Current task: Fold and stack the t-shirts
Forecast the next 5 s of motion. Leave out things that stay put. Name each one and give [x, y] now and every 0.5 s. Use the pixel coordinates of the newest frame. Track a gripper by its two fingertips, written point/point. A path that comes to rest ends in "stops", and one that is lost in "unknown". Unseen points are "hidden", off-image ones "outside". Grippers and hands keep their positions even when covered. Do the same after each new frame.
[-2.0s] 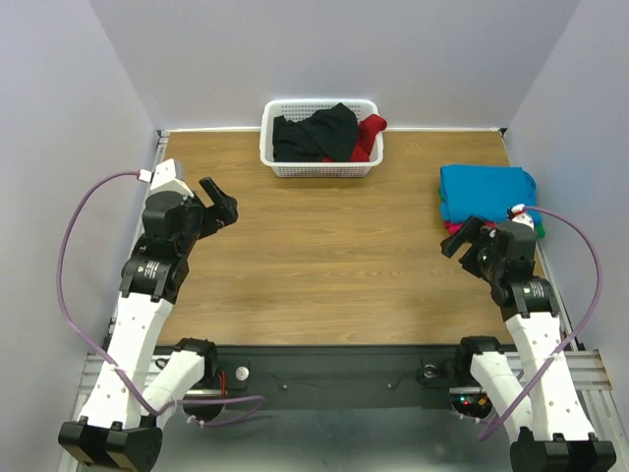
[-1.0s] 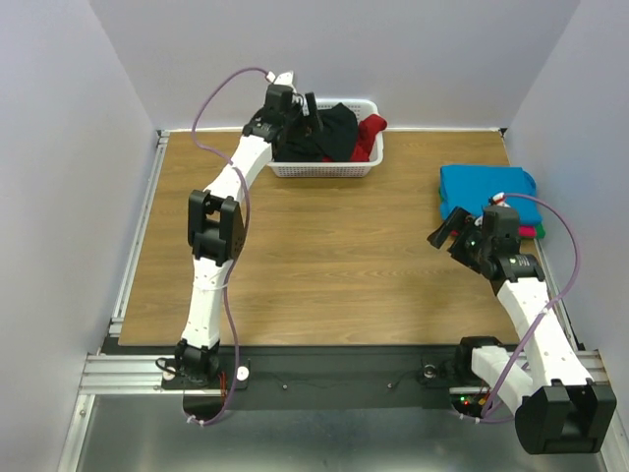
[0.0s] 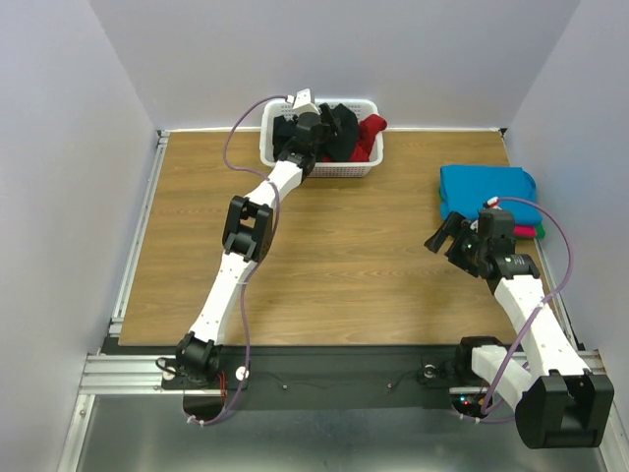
black t-shirt: [317, 137] [317, 135] [316, 112] [335, 99] [322, 248] [318, 288] [320, 285] [328, 270] [344, 254] stops
left gripper: [325, 106]/[337, 133] [325, 119]/[330, 131] [322, 75]/[326, 83] [315, 26]/[323, 36] [278, 117]/[298, 144] [257, 205]/[284, 234] [271, 232]/[292, 263] [283, 216]/[300, 247] [276, 221]/[296, 253] [258, 246]/[281, 277] [279, 265]/[298, 297]
right gripper: [429, 247]/[449, 259] [429, 247]/[450, 259] [429, 247]/[450, 259] [430, 247]/[451, 259] [432, 250]/[454, 263] [396, 282]/[415, 286] [373, 285]/[389, 287] [374, 249]/[385, 252] [377, 224]/[391, 228] [396, 239]/[413, 247] [399, 253]/[417, 260]

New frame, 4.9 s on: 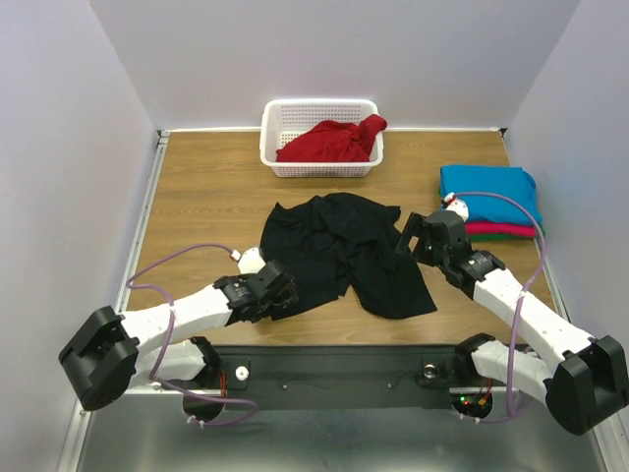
black t-shirt: [344, 254] [344, 254] [344, 254] [344, 254] [344, 254] [343, 254] [346, 250] [345, 245] [358, 247] [369, 258] [364, 257]
left gripper: [276, 265]/[296, 298] [291, 263]/[307, 293] [306, 255]/[321, 284] [310, 256]/[325, 283] [289, 287]/[292, 297] [287, 290]/[288, 297] [282, 270]/[283, 277] [237, 215]/[240, 221] [195, 177]/[200, 183] [236, 238]/[239, 244] [254, 271]/[256, 277]
right gripper: [399, 252]/[417, 260] [400, 256]/[419, 264] [407, 265]/[425, 273] [409, 275]/[426, 283] [418, 292]/[437, 307] [425, 296]/[436, 306] [429, 269]/[434, 276] [461, 206]/[462, 213] [506, 161]/[504, 169] [452, 172]/[454, 178] [407, 159]/[412, 164]

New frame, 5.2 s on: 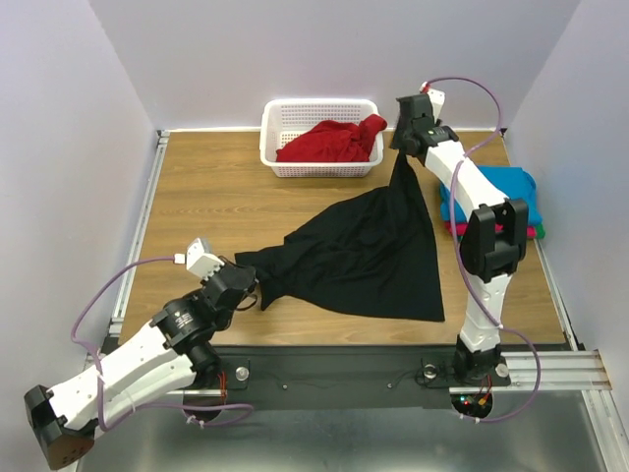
black t-shirt: [362, 254] [362, 255] [362, 255] [362, 255] [360, 254] [340, 234] [312, 209] [303, 218] [314, 203] [295, 156] [305, 222]
left gripper: [255, 274]/[257, 280] [258, 277]/[260, 283] [261, 277]/[262, 283] [266, 277]/[267, 283] [266, 277]/[267, 283] [223, 229]/[225, 235] [132, 170]/[138, 175] [119, 133]/[126, 138] [193, 81]/[198, 87] [129, 116]/[136, 122] [107, 146]/[114, 151]
right gripper: [398, 147]/[404, 151] [401, 213]/[425, 227] [415, 284]/[448, 313] [422, 299]/[451, 326] [425, 294]/[440, 308] [444, 223]/[447, 229] [504, 141]/[504, 148] [517, 123]/[517, 131] [449, 106]/[450, 115] [489, 105]/[489, 113] [525, 133]/[524, 141]

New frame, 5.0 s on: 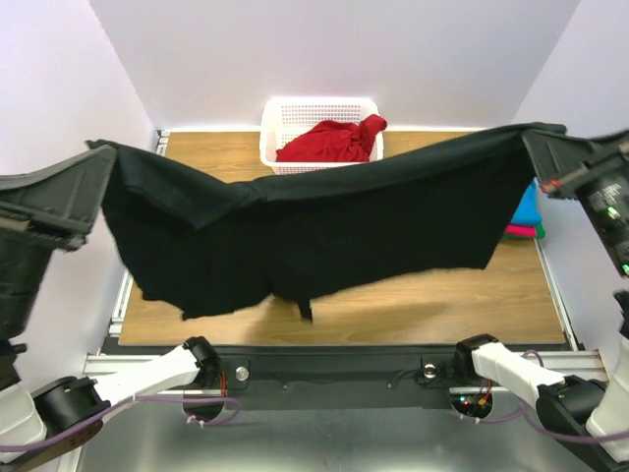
black t-shirt: [305, 222] [322, 264] [332, 280] [332, 265] [333, 270] [337, 279] [337, 282] [337, 282] [337, 282] [334, 274] [325, 254]
left gripper: [107, 147]/[114, 151] [150, 141]/[156, 147] [252, 172]/[252, 178] [255, 174]/[255, 180] [250, 202]/[249, 208] [244, 243]/[243, 250] [233, 261]/[243, 271] [212, 249]/[249, 267] [224, 216]/[256, 239] [239, 192]/[262, 220] [233, 161]/[255, 189]
right gripper: [525, 133]/[524, 141] [494, 155]/[495, 163] [418, 181]/[424, 186] [414, 175]/[420, 180] [418, 184]/[424, 189] [426, 201]/[431, 206] [427, 215]/[437, 221] [424, 222]/[442, 230] [407, 211]/[427, 218] [383, 211]/[404, 215] [378, 197]/[398, 200]

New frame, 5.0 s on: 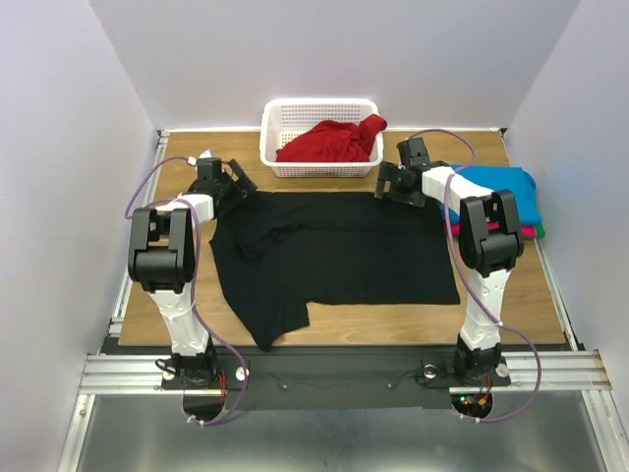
left gripper: [233, 161]/[255, 189] [240, 184]/[264, 212] [254, 232]/[282, 260] [248, 252]/[279, 279] [255, 255]/[278, 286] [246, 242]/[267, 270] [238, 230]/[256, 254] [239, 219]/[257, 244] [255, 206]/[272, 236] [267, 205]/[274, 231] [263, 214]/[263, 233]
right gripper: [378, 197]/[398, 200] [391, 212]/[411, 217] [412, 243]/[433, 250] [410, 267]/[431, 275] [412, 268]/[432, 276] [411, 260]/[431, 268] [409, 252]/[429, 260] stops

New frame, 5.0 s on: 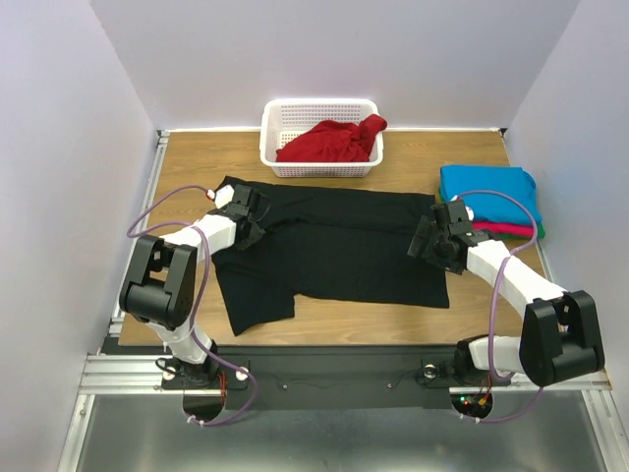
left gripper: [263, 214]/[263, 233] [260, 222]/[261, 231] [255, 224]/[254, 230] [250, 222]/[247, 228] [253, 211]/[250, 217] [251, 203]/[248, 209] [250, 202]/[247, 208] [250, 205]/[247, 211] [250, 210]/[247, 215] [248, 218]/[245, 223] [247, 225]/[244, 230]
right gripper: [411, 255]/[430, 262] [411, 255]/[430, 262] [410, 257]/[429, 264] [403, 259]/[423, 265] [330, 248]/[350, 247] [283, 235]/[300, 234] [274, 230]/[289, 232] [274, 228]/[287, 230] [277, 227]/[285, 229] [281, 230]/[287, 232] [283, 233]/[289, 235]

